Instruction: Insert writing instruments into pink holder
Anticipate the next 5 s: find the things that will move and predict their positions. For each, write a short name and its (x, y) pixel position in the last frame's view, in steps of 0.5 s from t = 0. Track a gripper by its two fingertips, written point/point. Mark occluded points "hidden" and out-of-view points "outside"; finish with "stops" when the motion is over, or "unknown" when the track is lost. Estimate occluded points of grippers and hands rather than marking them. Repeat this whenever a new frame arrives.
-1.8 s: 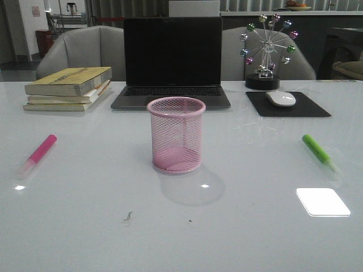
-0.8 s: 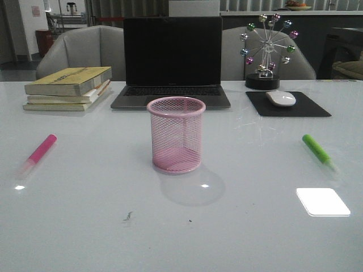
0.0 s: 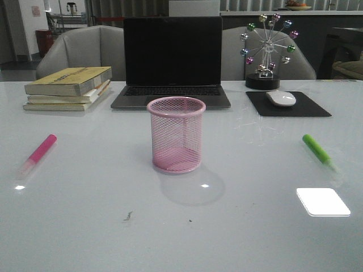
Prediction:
green highlighter pen: (322, 155) (322, 155) (322, 155) (322, 155) (322, 155) (322, 155) (322, 155) (322, 154) (309, 144) (243, 104) (177, 63)
robot's right gripper: outside outside outside outside (331, 97)/(362, 96) (310, 138)/(338, 137) (307, 155)/(334, 154) (308, 156)/(325, 155) (302, 134)/(318, 134) (240, 43)/(255, 45) (156, 20)/(172, 22)

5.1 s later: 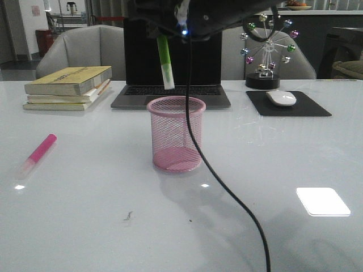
green highlighter pen: (164, 56) (167, 85) (170, 114) (176, 124) stops
robot's left gripper: outside outside outside outside outside outside outside (7, 58)/(35, 58) (24, 106)/(49, 105) (29, 139)/(54, 139) (33, 155)/(57, 155)
robot's right gripper: (154, 33)/(169, 35) (152, 47)/(168, 47) (151, 52)/(171, 53) (209, 48)/(229, 46) outside outside outside outside outside outside outside

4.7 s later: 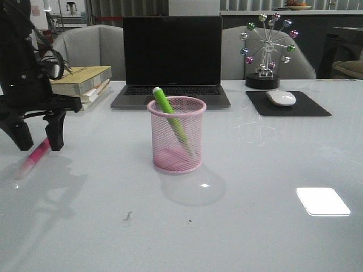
pink highlighter pen: (36, 156) (37, 155) (38, 154) (55, 120) (106, 32) (163, 15) (182, 60) (178, 88) (181, 114) (185, 126) (185, 126)
robot's left gripper: (31, 149)/(55, 148) (33, 156)/(57, 156) (39, 155)/(51, 155) (60, 123)/(71, 124) (109, 20)/(120, 19) outside (181, 48)/(193, 45) (181, 54)/(193, 51) (171, 49)/(197, 44) outside outside

